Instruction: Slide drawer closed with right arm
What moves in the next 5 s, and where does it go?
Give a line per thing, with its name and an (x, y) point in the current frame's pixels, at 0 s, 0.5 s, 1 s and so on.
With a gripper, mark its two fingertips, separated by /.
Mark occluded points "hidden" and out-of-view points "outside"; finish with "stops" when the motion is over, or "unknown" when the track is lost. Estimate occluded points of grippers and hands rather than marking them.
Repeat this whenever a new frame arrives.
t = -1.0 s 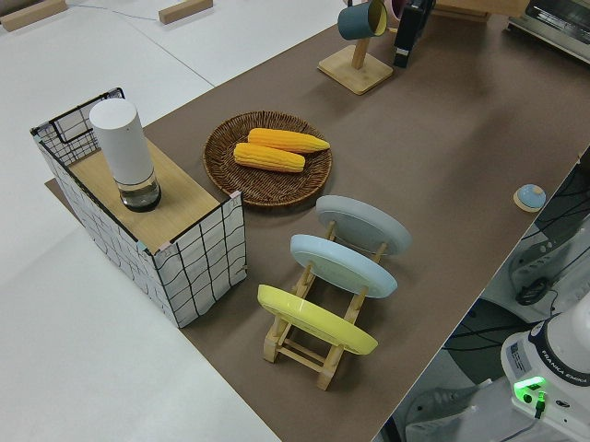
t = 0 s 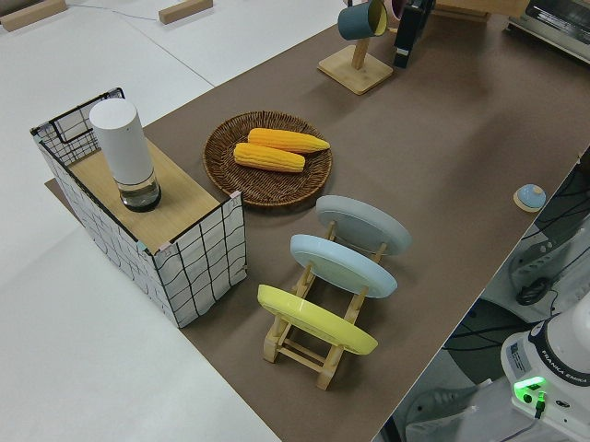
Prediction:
right gripper: outside outside outside outside (497, 4)/(501, 5) (489, 7)/(493, 8) (479, 12)/(483, 13) outside outside outside outside

